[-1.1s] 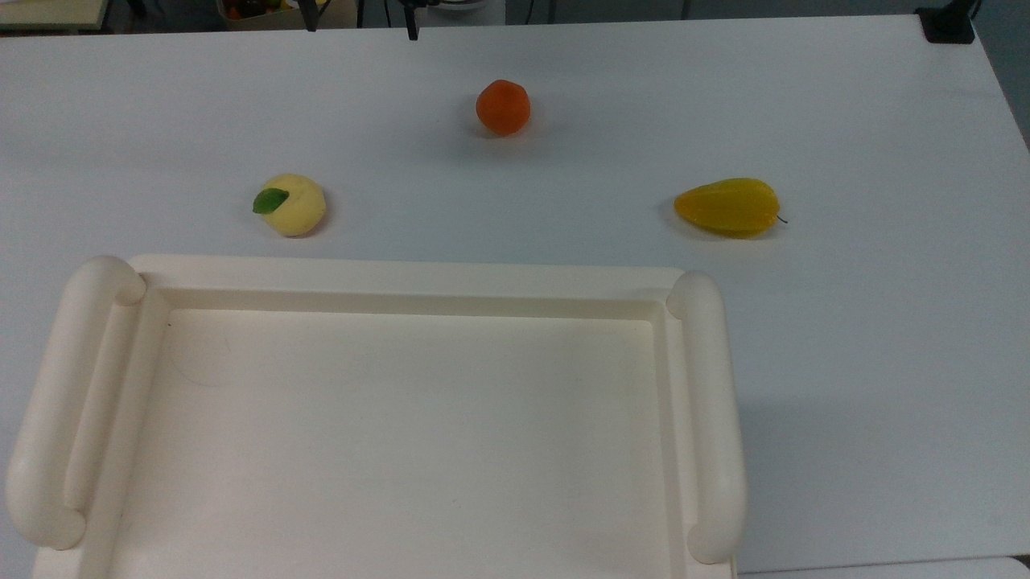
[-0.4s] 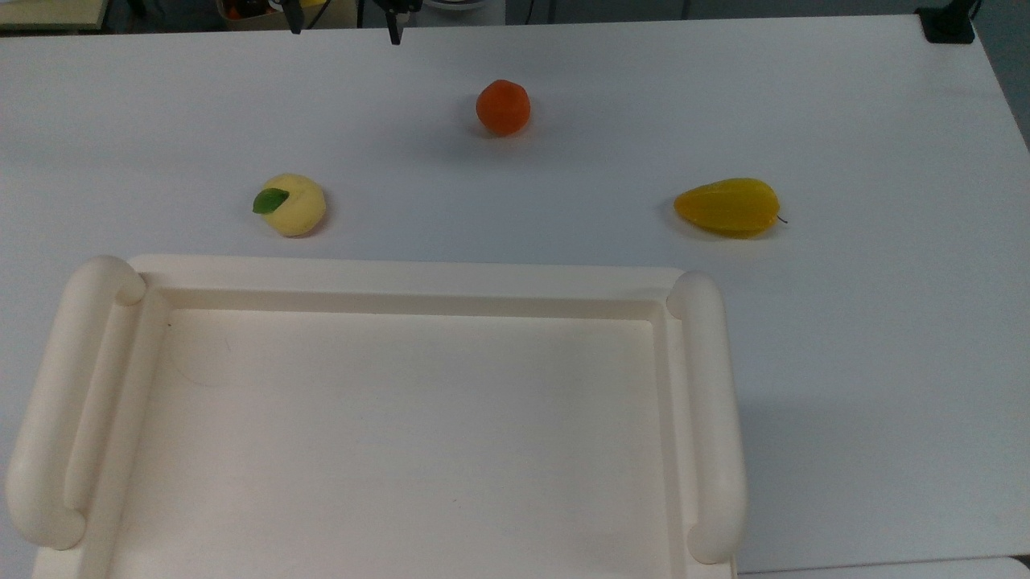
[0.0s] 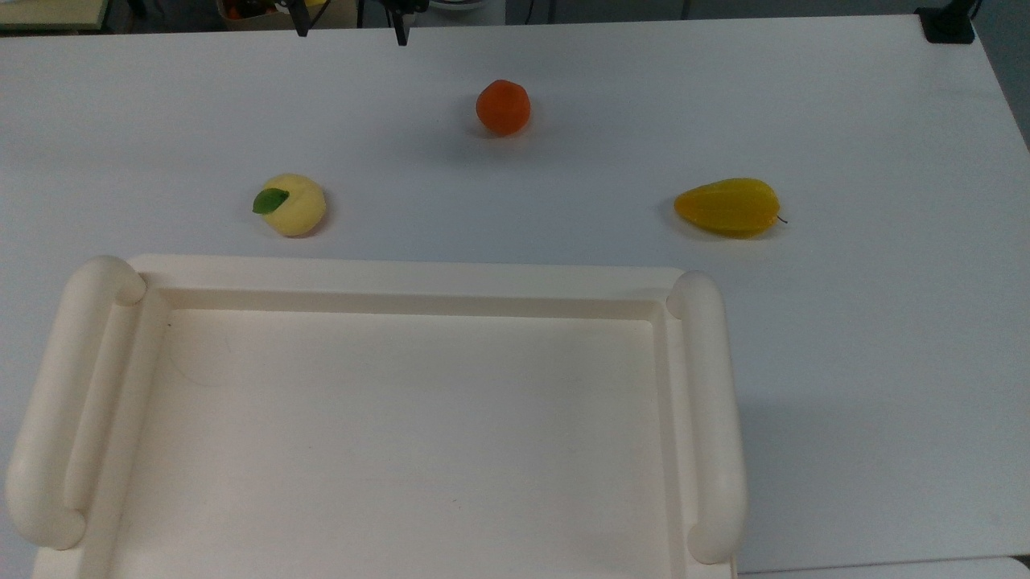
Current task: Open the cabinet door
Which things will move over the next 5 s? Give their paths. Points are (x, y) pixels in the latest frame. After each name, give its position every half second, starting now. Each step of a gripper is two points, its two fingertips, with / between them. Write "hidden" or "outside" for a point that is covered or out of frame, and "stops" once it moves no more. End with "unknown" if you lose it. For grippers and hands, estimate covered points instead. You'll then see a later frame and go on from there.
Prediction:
gripper: (314, 32)/(404, 40) (371, 91)/(471, 89) (474, 156)/(582, 151) (505, 250)/(613, 250) (542, 301)/(625, 298) (550, 312)/(616, 309) (549, 318)/(610, 316) (567, 327)/(595, 326) (576, 327)/(594, 327) (572, 301)/(589, 301) (544, 278)/(580, 281)

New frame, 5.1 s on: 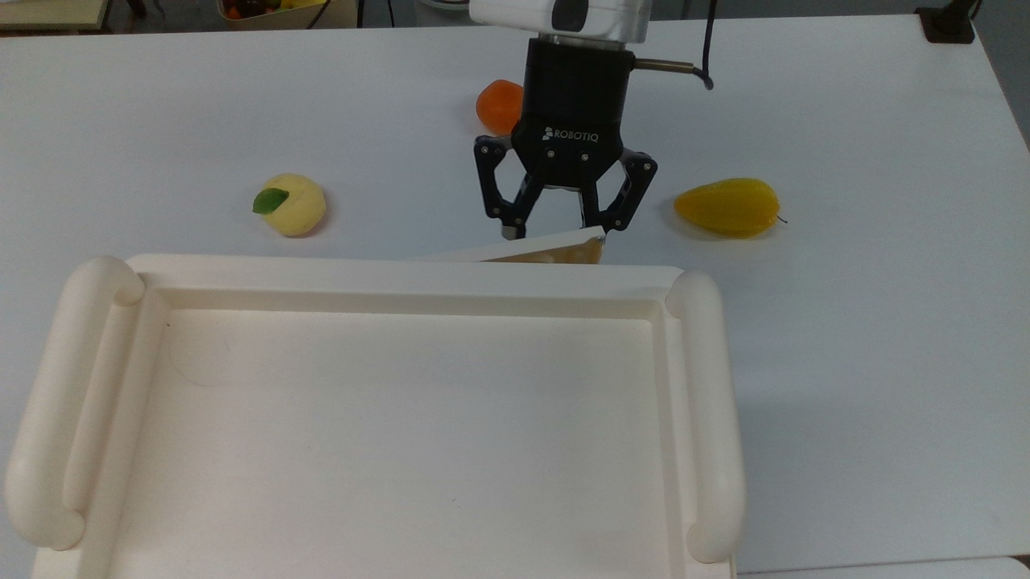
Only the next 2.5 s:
white cabinet door: (430, 296) (425, 283) (422, 278) (411, 264) (374, 229) (311, 197)
gripper: (523, 271)/(577, 276) (474, 187)/(569, 202) (494, 127)/(613, 135) (569, 215)/(687, 209) (510, 175)/(618, 184) (440, 106)/(534, 131)

